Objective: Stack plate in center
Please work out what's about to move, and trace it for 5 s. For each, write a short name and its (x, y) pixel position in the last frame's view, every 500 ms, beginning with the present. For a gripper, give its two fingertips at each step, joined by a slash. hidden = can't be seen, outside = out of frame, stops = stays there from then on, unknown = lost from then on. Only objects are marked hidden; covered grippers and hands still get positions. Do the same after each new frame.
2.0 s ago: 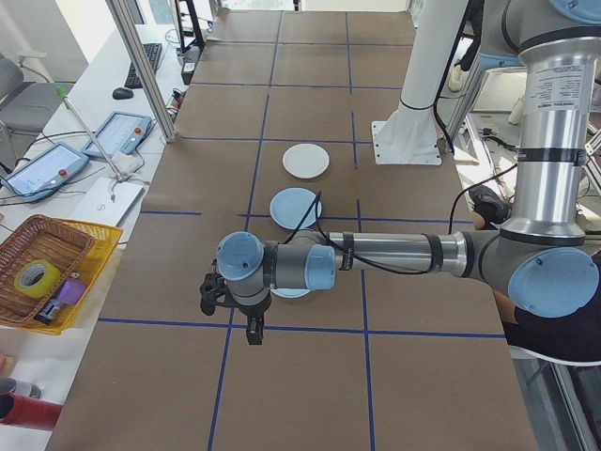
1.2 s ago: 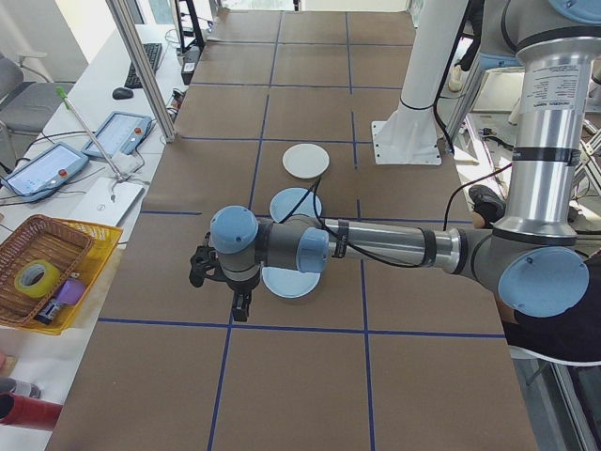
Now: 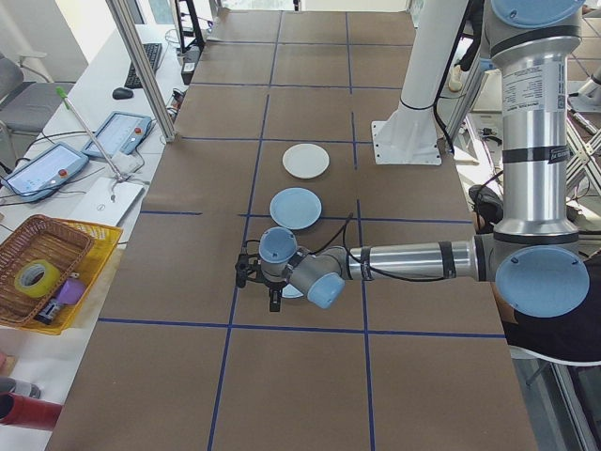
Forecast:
light blue plate: (291, 273) (291, 273) (291, 273) (291, 272) (292, 270) (297, 261) (299, 248) (293, 224) (291, 210) (294, 208) (296, 208)
black robot gripper: (272, 311)/(278, 311) (278, 311)/(284, 311) (281, 310)/(287, 310) (284, 309)/(290, 309) (287, 307)/(294, 307) (289, 303)/(297, 303) (291, 291)/(298, 291) (290, 261)/(297, 260) (291, 240)/(297, 239) (295, 234)/(301, 233) (299, 221)/(304, 220)

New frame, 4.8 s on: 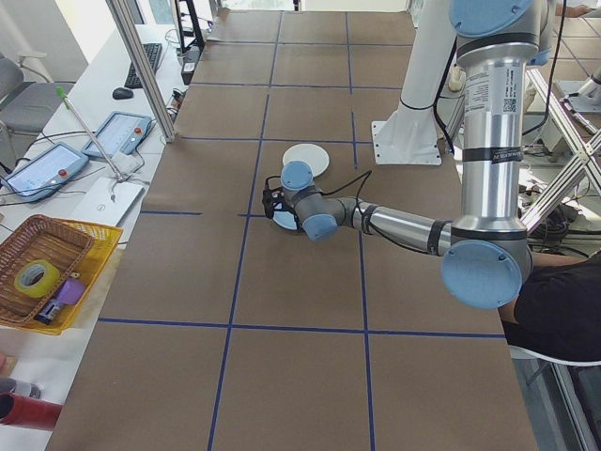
white plate: (305, 161) (305, 161) (305, 161) (305, 161) (305, 161) (305, 161) (305, 161) (305, 161) (305, 159) (306, 149) (306, 139)
black robot gripper: (298, 231)/(303, 230) (300, 210)/(305, 209) (302, 190)/(307, 190) (306, 179)/(312, 179) (307, 181)/(312, 180) (307, 182)/(313, 181) (307, 180)/(313, 180) (307, 178)/(313, 178) (307, 175)/(313, 175) (309, 166)/(315, 165) (311, 156)/(317, 155)

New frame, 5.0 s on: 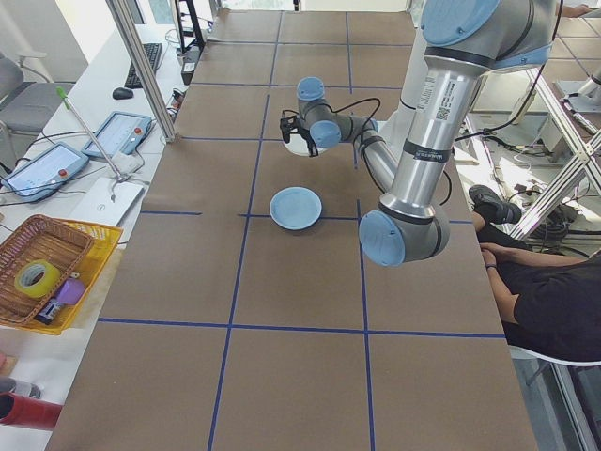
white plate: (306, 138) (300, 158) (296, 177) (293, 196) (293, 204) (295, 207) hidden hidden (295, 208) stops
black robot gripper: (311, 156)/(317, 155) (302, 178)/(309, 178) (296, 197)/(302, 197) (290, 217)/(296, 217) (277, 226)/(283, 227) (262, 232)/(268, 234) (248, 264)/(256, 267) (243, 299)/(252, 302) (263, 323)/(272, 325) (266, 333)/(275, 335) (269, 344)/(278, 345)

